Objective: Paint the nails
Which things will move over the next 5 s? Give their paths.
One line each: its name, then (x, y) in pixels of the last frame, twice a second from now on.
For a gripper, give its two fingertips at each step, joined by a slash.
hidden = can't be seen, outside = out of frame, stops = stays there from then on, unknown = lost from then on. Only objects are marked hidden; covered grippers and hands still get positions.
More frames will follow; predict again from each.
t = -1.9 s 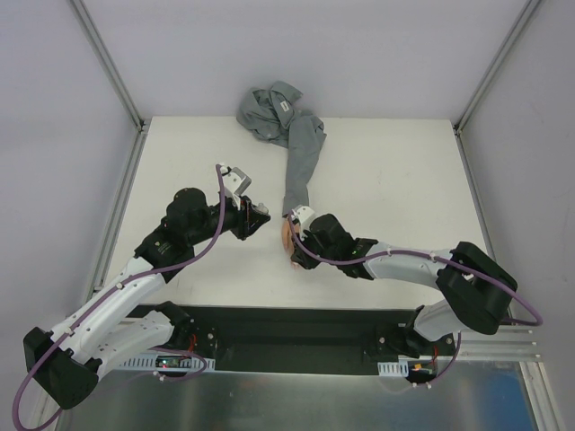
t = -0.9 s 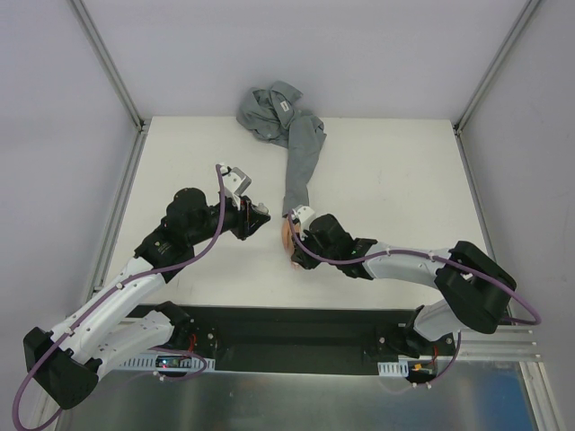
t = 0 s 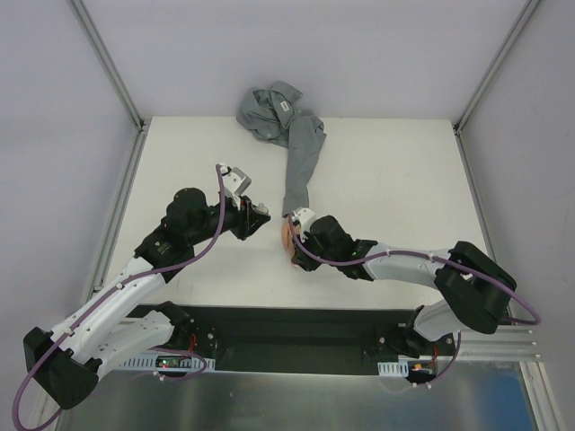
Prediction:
clear nail polish bottle: (261, 210) (261, 210) (261, 210) (261, 210) (261, 210) (261, 210) (261, 210) (261, 210) (274, 224) (281, 240) (280, 245)
white nail polish brush cap: hidden hidden hidden hidden hidden hidden hidden hidden (340, 225) (322, 226) (301, 227)
robot's left gripper: (266, 210)/(270, 214) (266, 210)/(270, 214) (266, 210)/(270, 214) (266, 210)/(270, 214) (266, 210)/(270, 214) (266, 210)/(270, 214) (266, 210)/(270, 214) (266, 210)/(270, 214) (280, 220)/(282, 225) (291, 240)/(291, 247) (290, 245)/(290, 252)
robot's right gripper: (293, 259)/(296, 257) (295, 254)/(297, 252) (295, 253)/(298, 250) (293, 256)/(296, 253) (295, 252)/(298, 249) (295, 251)/(298, 249) (294, 254)/(297, 252) (295, 251)/(299, 249) (338, 217)/(342, 215) (328, 216)/(332, 214) (293, 224)/(297, 221)

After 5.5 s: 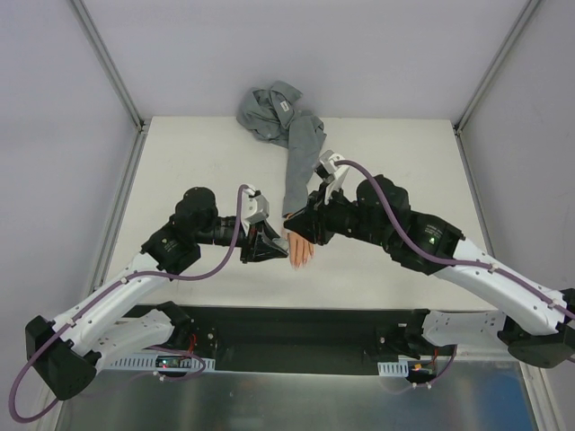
white nail polish brush cap: (285, 228) (284, 229) (284, 229) (283, 229) (282, 232) (280, 235) hidden hidden hidden hidden (285, 243)
robot's right gripper: (286, 221)/(289, 218) (285, 223)/(288, 219) (285, 223)/(288, 219) (284, 223)/(287, 220) (284, 227)/(287, 223) (281, 229)/(284, 226) (279, 232)/(282, 229) (274, 236)/(277, 234) (275, 231)/(280, 230) (276, 234)/(303, 225) (292, 250)/(306, 223)

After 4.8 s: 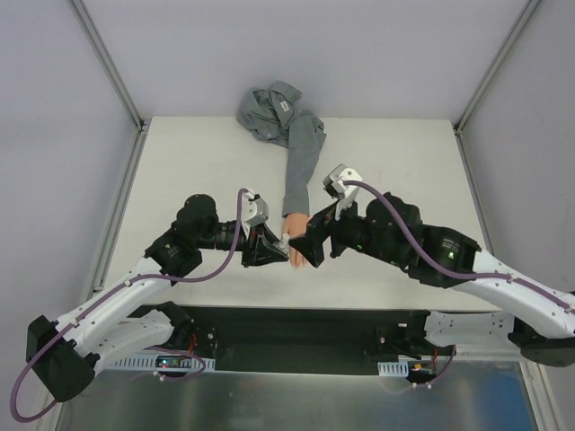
clear nail polish bottle: (282, 248) (280, 261) (279, 265) (276, 255) hidden (274, 243) (279, 258) (278, 258) hidden (270, 233) (283, 255)
white nail polish brush cap: (286, 238) (285, 252) (283, 255) hidden hidden (277, 234) (283, 247) (282, 248) hidden (274, 224) (286, 244)
robot's left gripper: (289, 249)/(290, 256) (290, 267)/(287, 274) (290, 268)/(287, 275) (285, 251)/(284, 258) (277, 237)/(279, 243) (287, 245)/(287, 251) (289, 262)/(286, 268) (289, 262)/(287, 269) (280, 242)/(281, 247) (281, 233)/(283, 238) (292, 261)/(290, 267)
robot's right gripper: (290, 241)/(314, 217) (289, 264)/(290, 243) (281, 263)/(280, 252) (273, 245)/(273, 243) (269, 229)/(274, 227) (278, 245)/(301, 220) (284, 253)/(290, 235) (277, 252)/(277, 250) (270, 233)/(273, 232) (272, 242)/(295, 226) (290, 250)/(302, 229)

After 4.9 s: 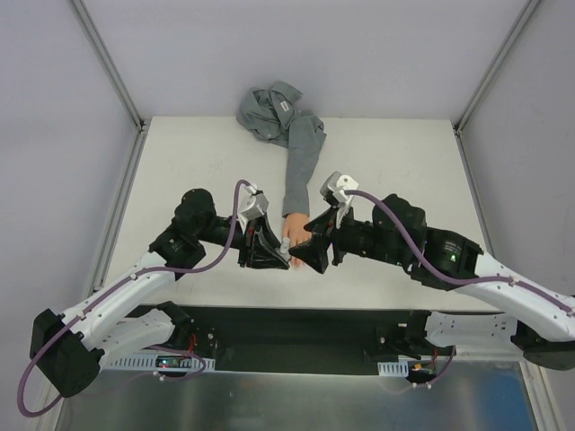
clear nail polish bottle: (283, 254) (281, 262) (283, 264) (280, 249) (277, 234) (283, 254) (282, 261) hidden hidden (281, 250) (281, 257)
white nail polish brush cap: (286, 242) (286, 251) hidden hidden (279, 222) (286, 243) hidden hidden hidden (283, 240) (280, 245)
robot's left gripper: (291, 257)/(290, 263) (291, 267)/(289, 273) (291, 266)/(289, 272) (279, 238)/(281, 243) (282, 234)/(284, 239) (291, 262)/(289, 268) (290, 263)/(288, 269) (279, 241)/(281, 246) (282, 233)/(283, 238) (290, 257)/(289, 263) (290, 262)/(288, 268)
robot's right gripper: (290, 250)/(304, 228) (277, 265)/(282, 246) (279, 255)/(280, 251) (271, 228)/(275, 226) (282, 231)/(312, 216) (282, 256)/(289, 240) (276, 252)/(277, 248) (271, 231)/(276, 230) (270, 240)/(300, 223) (279, 249)/(289, 231) (277, 248)/(278, 247)

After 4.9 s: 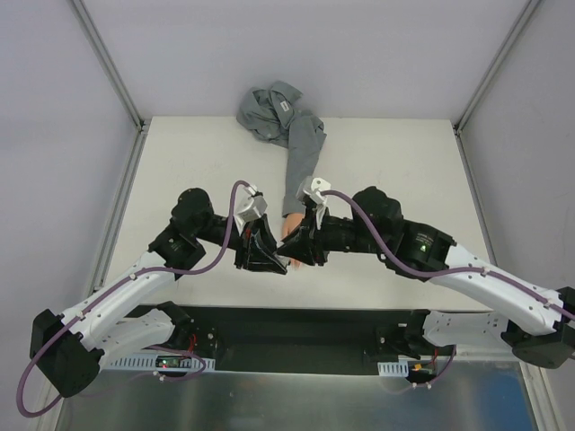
clear nail polish bottle: (282, 259) (278, 249) (273, 240) (275, 257) (273, 269) (272, 273) (272, 275) (270, 267) (266, 254) (259, 237) (256, 218)
white nail polish brush cap: (280, 245) hidden (274, 232) (274, 247) (272, 259) (271, 263) (269, 263) (266, 255) (265, 249) hidden (254, 207)
robot's left gripper: (290, 261)/(288, 267) (287, 249)/(286, 255) (283, 240)/(284, 246) (286, 259)/(283, 266) (282, 275)/(278, 282) (281, 277)/(277, 284) (280, 278)/(276, 285) (279, 269)/(275, 277) (276, 250)/(275, 258) (268, 237)/(270, 243) (268, 219)/(269, 225)
robot's right gripper: (277, 250)/(279, 245) (276, 239)/(277, 237) (269, 233)/(289, 225) (287, 267)/(295, 235) (277, 277)/(273, 253) (270, 273)/(266, 260) (266, 267)/(264, 261) (262, 262)/(261, 256) (257, 246)/(258, 240) (255, 230)/(261, 228) (251, 269)/(275, 241)

